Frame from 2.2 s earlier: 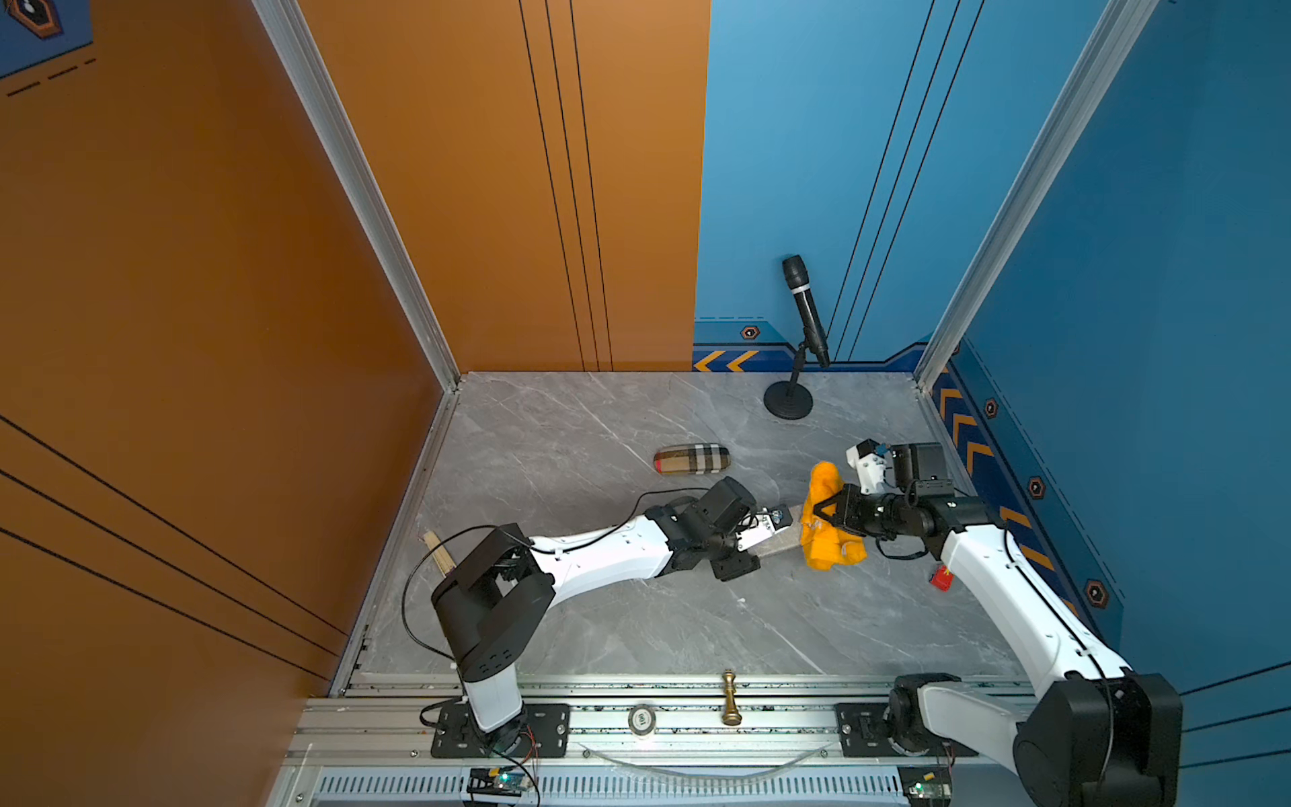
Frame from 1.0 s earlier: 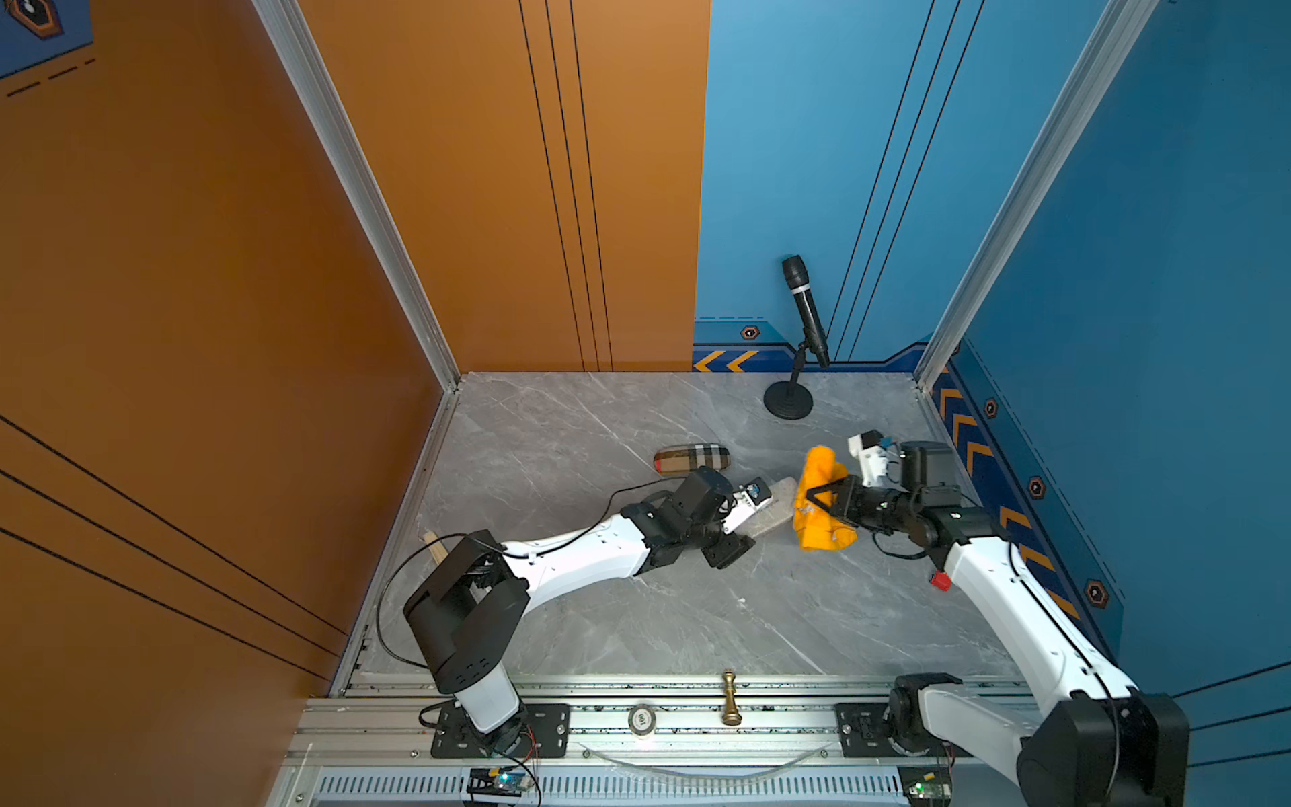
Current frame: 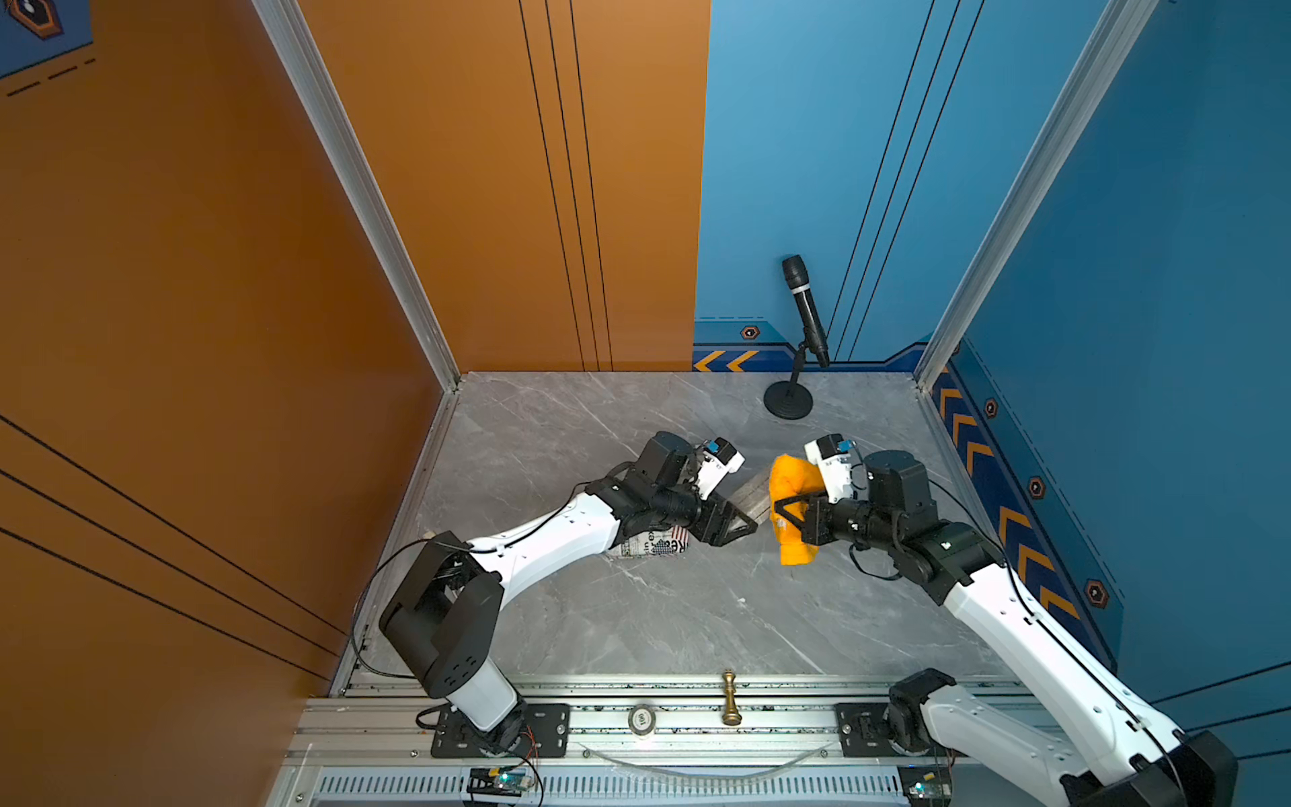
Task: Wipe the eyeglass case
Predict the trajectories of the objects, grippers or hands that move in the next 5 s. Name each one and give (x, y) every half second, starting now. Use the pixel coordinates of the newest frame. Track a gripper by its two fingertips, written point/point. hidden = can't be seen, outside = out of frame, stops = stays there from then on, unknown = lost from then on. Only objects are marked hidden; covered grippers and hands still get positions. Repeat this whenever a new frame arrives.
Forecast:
orange cloth: (795, 506) (815, 484) (835, 461) (797, 462) (791, 486) (752, 494) (773, 500) (793, 507) (791, 510) (781, 508) (771, 488)
grey rectangular eyeglass case: (748, 498) (763, 523) (778, 547) (764, 539) (752, 528) (750, 526) (748, 522) (747, 517) (742, 522) stops
robot's left gripper: (735, 513)/(756, 529) (736, 530)/(755, 548) (737, 546)/(756, 573) (737, 523)/(743, 560) (732, 511)/(732, 543) (732, 507)/(731, 538) (730, 512)/(728, 544) (715, 513)/(718, 548) (703, 516)/(714, 552) stops
robot's right gripper: (778, 505)/(780, 505) (825, 480)/(827, 480) (835, 454)/(837, 454) (811, 447)/(813, 447) (789, 492)/(790, 492) (738, 493)/(739, 493) (767, 499)/(768, 499) (799, 498)/(800, 498) (792, 506)/(793, 506) (777, 494)/(778, 495) (777, 484)/(777, 485)

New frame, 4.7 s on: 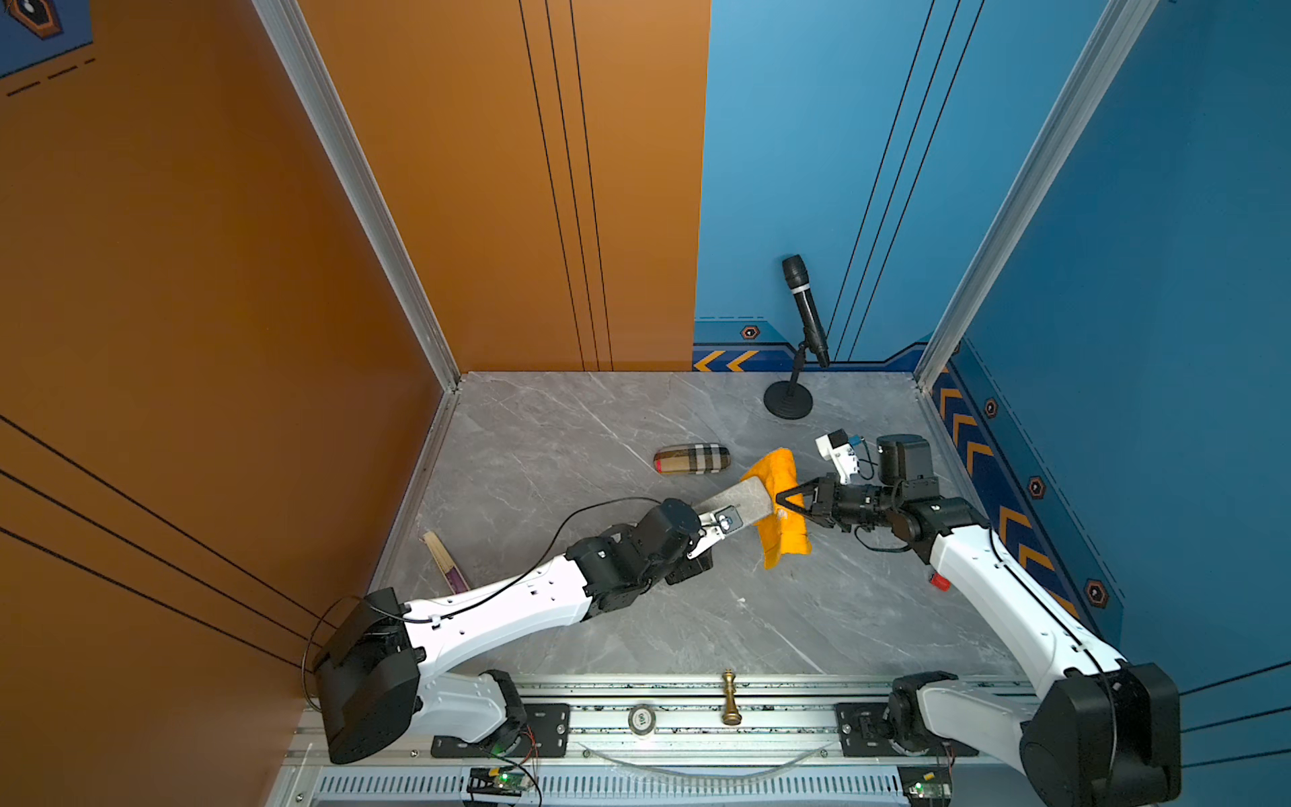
orange cloth: (777, 506) (767, 476) (783, 482) (750, 462) (740, 444) (761, 417) (755, 472) (785, 422) (854, 431) (885, 461) (875, 493)
grey rectangular eyeglass case: (730, 510) (738, 531) (694, 458) (714, 432) (717, 420) (728, 430) (732, 437) (755, 483) (775, 492) (793, 541) (797, 550)
robot's left gripper: (690, 511)/(708, 546) (702, 523)/(719, 560) (664, 478)/(692, 499) (718, 460)/(730, 456) (730, 469)/(732, 460) (734, 471)/(736, 462) (735, 480)/(738, 471) (752, 519)/(759, 511) (746, 508)/(767, 526) (755, 534)/(763, 566) (766, 531)/(765, 563)
robot's right gripper: (779, 499)/(779, 500) (769, 478)/(769, 479) (793, 482)/(794, 482) (715, 486)/(716, 486) (748, 421)/(749, 420) (747, 417)/(747, 417) (745, 472)/(746, 471) (784, 408)/(785, 407) (864, 426)/(866, 426) (874, 452)/(876, 453) (864, 479)/(866, 480)

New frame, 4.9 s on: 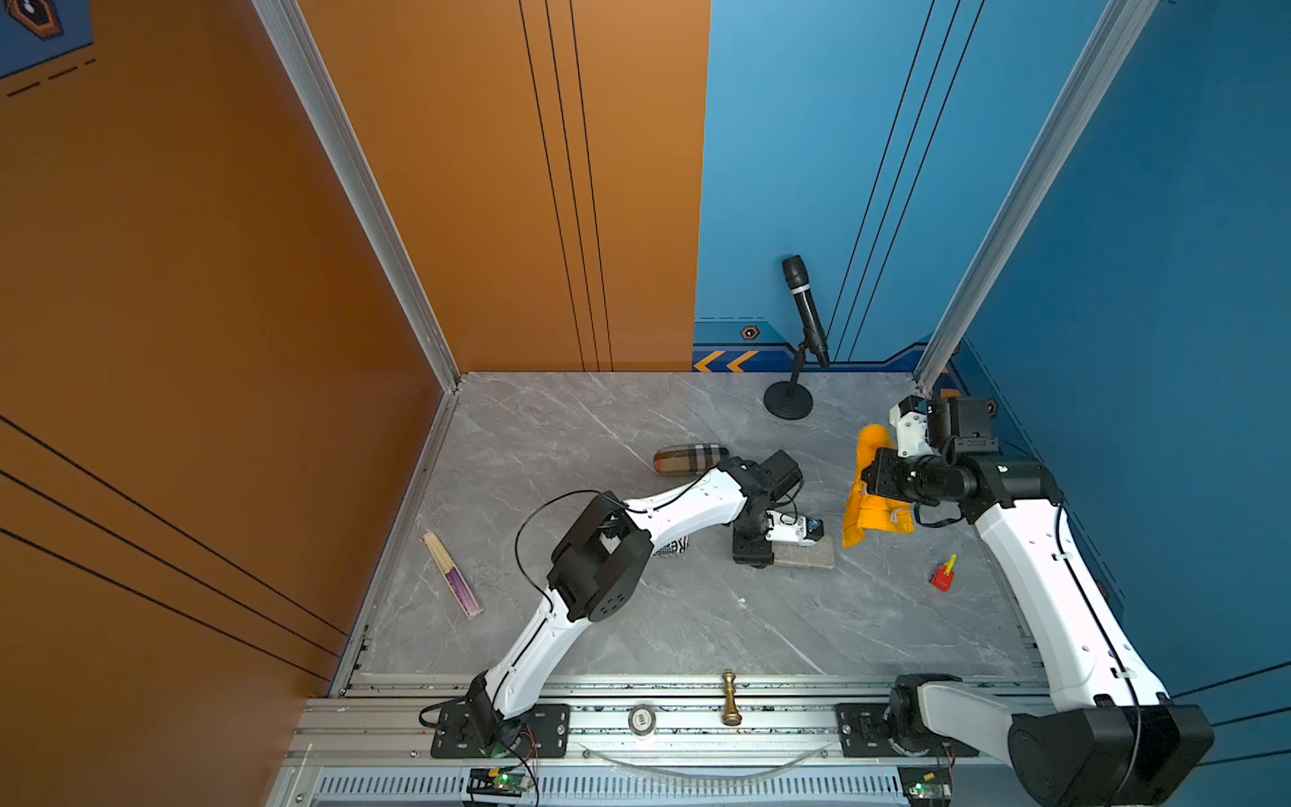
orange cloth: (875, 490) (873, 502) (873, 502) (875, 501) (844, 497) (783, 482) (772, 481) stops
robot's left gripper: (762, 533)/(761, 565) (777, 528)/(778, 559) (781, 528)/(785, 562) (783, 521)/(789, 567) (721, 477)/(733, 525) (630, 493)/(644, 537) (624, 516)/(637, 558) (621, 527)/(634, 567) (623, 532)/(636, 566) (624, 541)/(636, 574) (625, 542)/(636, 570)
robot's right gripper: (866, 475)/(868, 475) (864, 488)/(866, 488) (864, 489)/(866, 489) (869, 487)/(871, 487) (839, 485)/(841, 485) (767, 466)/(769, 465) (757, 472)/(758, 471) stops

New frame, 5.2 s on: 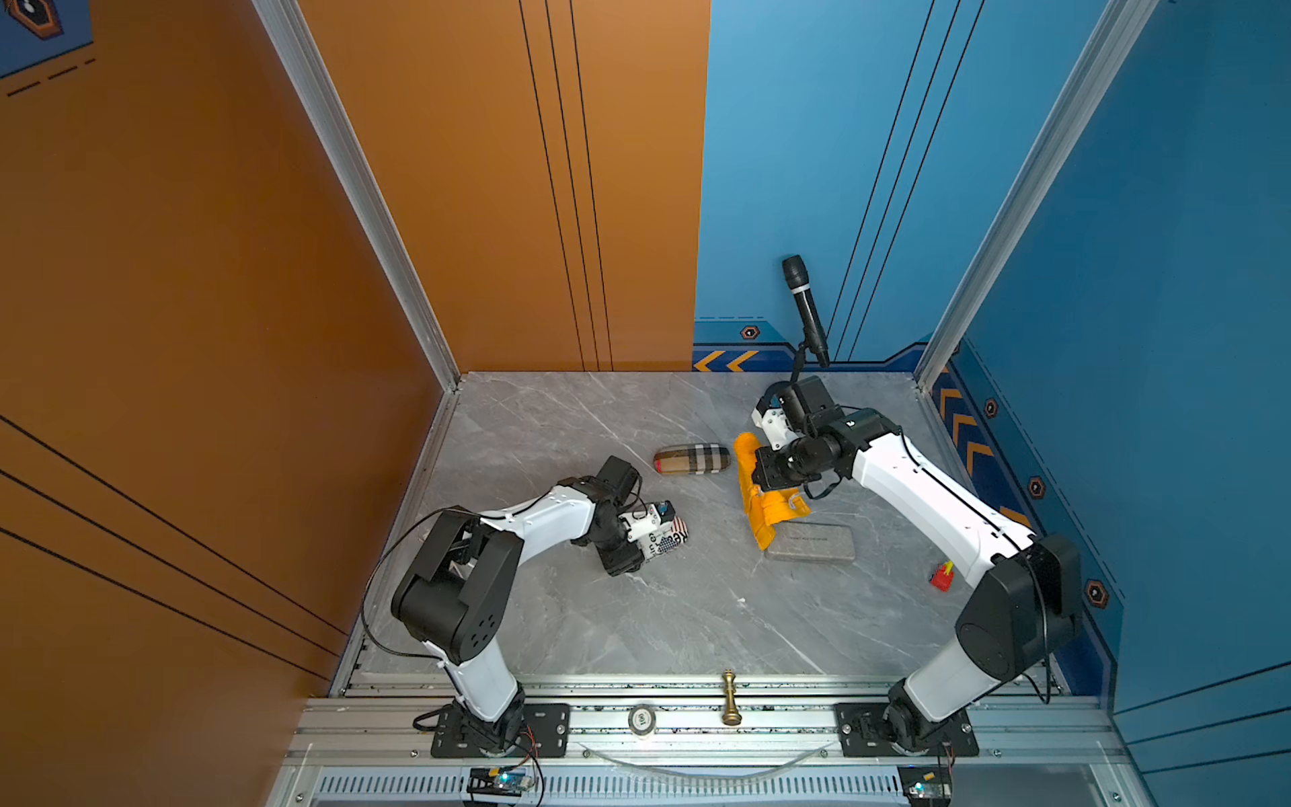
orange cloth: (767, 490) (769, 496) (769, 496) (756, 511) (748, 522) (743, 519) (744, 509) (752, 499) (740, 500) (719, 504) (703, 502)
newspaper-print eyeglass case: (648, 537) (650, 539) (652, 543) (689, 526) (709, 518) (709, 516) (705, 516) (703, 518) (691, 510) (677, 499) (665, 494)
robot's left gripper: (625, 545)/(636, 570) (624, 545)/(638, 576) (625, 547)/(636, 573) (668, 525)/(681, 554) (690, 518)/(707, 544) (693, 512)/(711, 539) (693, 514)/(711, 542) (684, 518)/(702, 546) (674, 515)/(694, 540) (652, 496)/(675, 512) (666, 502)/(683, 508)
robot's right gripper: (757, 478)/(759, 477) (759, 483)/(761, 482) (758, 482)/(760, 481) (736, 503)/(737, 502) (716, 529)/(718, 529) (724, 512)/(725, 512) (741, 488)/(742, 489) (734, 487)/(735, 488) (693, 507)/(694, 507) (746, 476)/(748, 476) (704, 486)/(705, 485)

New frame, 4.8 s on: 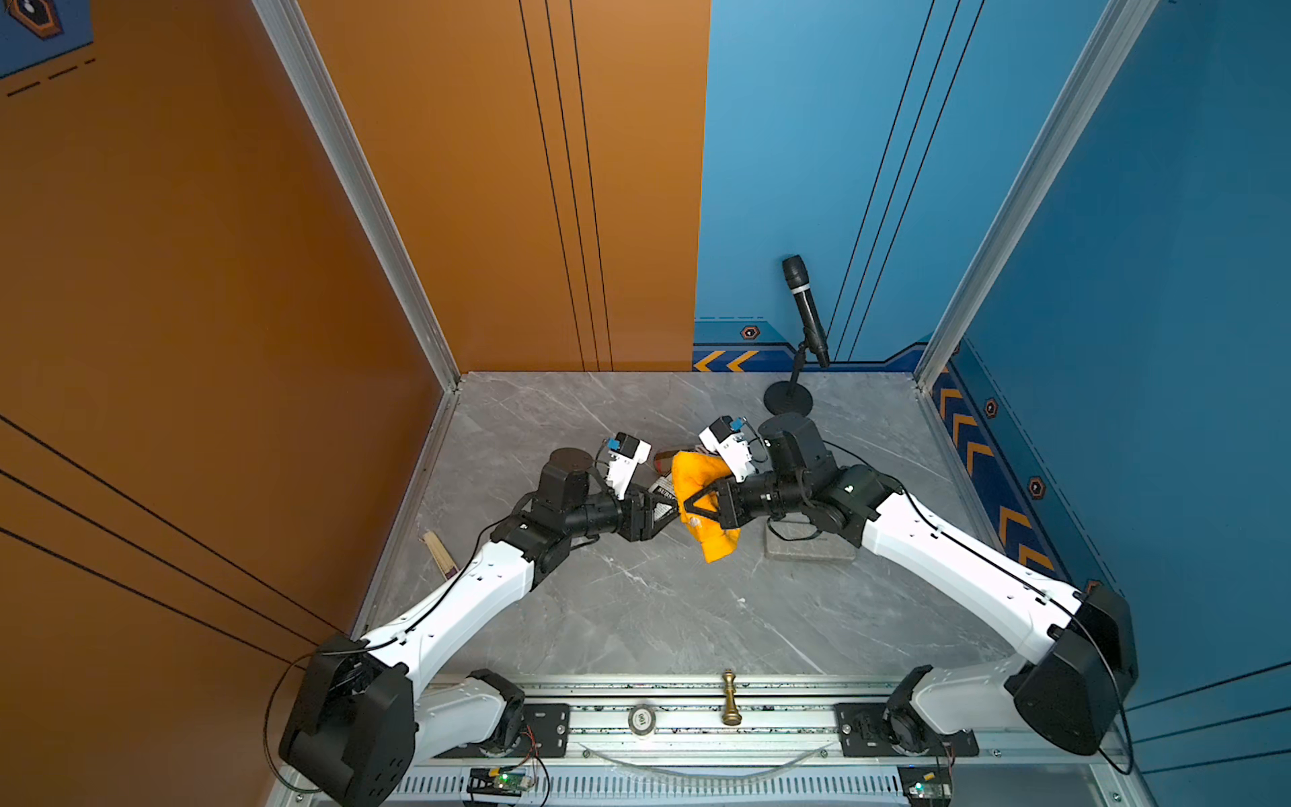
orange cloth: (706, 502) (698, 500) (730, 474) (727, 468) (767, 448) (787, 429) (728, 458) (731, 468) (738, 473) (708, 481) (746, 488)
newspaper-print eyeglass case: (666, 494) (664, 494) (678, 492) (683, 494) (705, 490) (713, 509) (714, 508) (730, 510) (730, 517) (725, 521) (702, 505)
robot's left gripper: (666, 499)/(684, 509) (668, 506)/(685, 511) (671, 508)/(687, 513) (676, 510)/(691, 514) (682, 502)/(699, 516) (687, 504)/(701, 537) (700, 491)/(703, 518) (701, 495)/(701, 520) (696, 502)/(700, 529) (691, 506)/(696, 534) (660, 496)/(672, 526)
robot's right gripper: (689, 503)/(691, 503) (682, 503)/(684, 502) (712, 477)/(713, 477) (729, 454)/(731, 454) (766, 441)/(768, 441) (791, 422)/(792, 423) (711, 460)/(713, 460) (740, 474)/(741, 474) (703, 486)/(704, 486) (715, 490)/(717, 489) (767, 476)/(768, 476)

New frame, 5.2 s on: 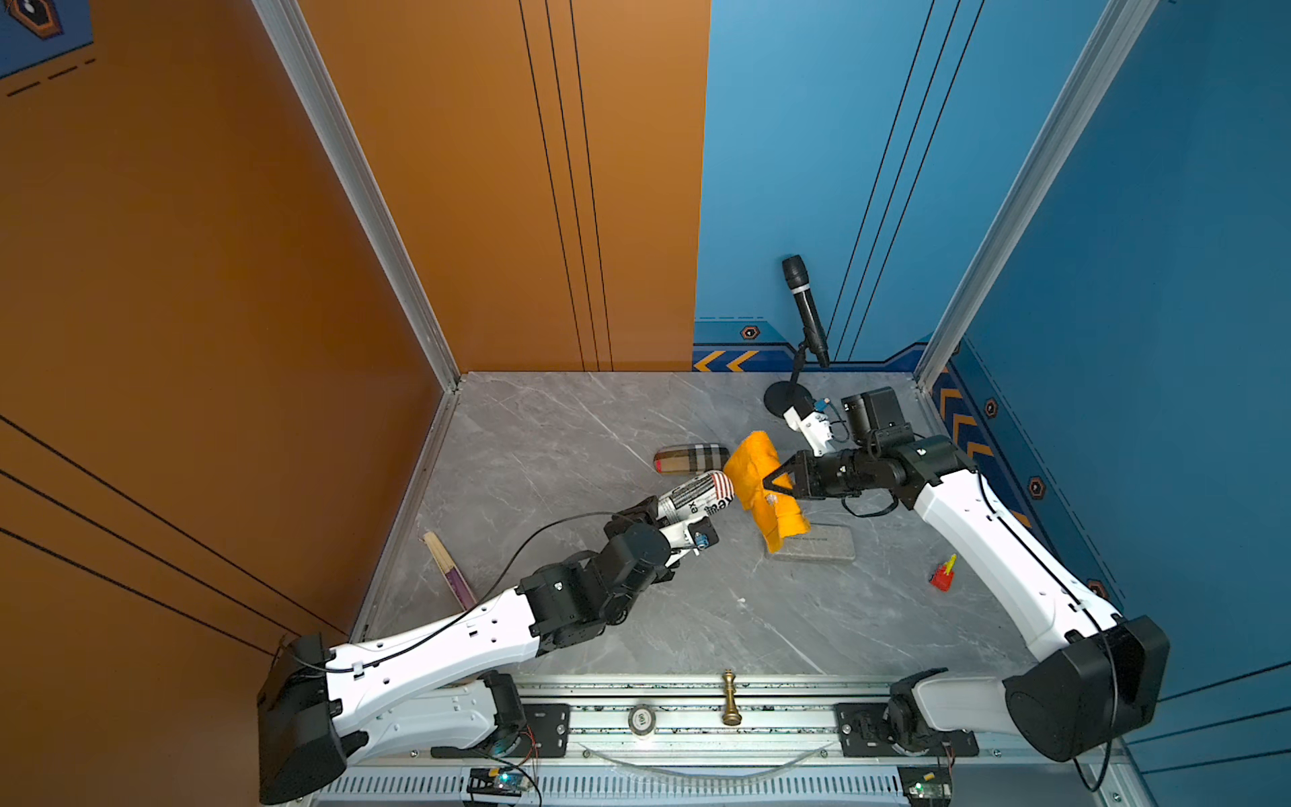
orange cloth: (767, 490) (736, 468) (718, 490) (716, 460) (710, 488) (752, 476) (690, 480) (695, 450) (691, 455) (685, 461) (666, 527)
newspaper-print eyeglass case: (692, 498) (706, 514) (676, 498) (702, 514) (656, 500) (633, 470) (664, 440) (674, 446) (665, 446) (661, 446) (648, 428)
robot's left gripper: (654, 500)/(669, 530) (667, 515)/(683, 547) (646, 500)/(667, 529) (664, 519)/(685, 549) (629, 507)/(654, 530) (620, 496)/(642, 503) (667, 475)/(676, 475) (678, 479)/(684, 481) (673, 478)/(679, 476) (669, 483)/(674, 480) (666, 457)/(667, 451)
robot's right gripper: (767, 483)/(768, 483) (738, 471)/(739, 471) (727, 486)/(728, 487) (716, 464)/(717, 465) (726, 484)/(727, 484) (750, 474)/(751, 474) (685, 468)/(686, 467) (686, 454)/(687, 454) (694, 442)/(694, 442) (678, 458)/(679, 457) (670, 501)/(670, 500)

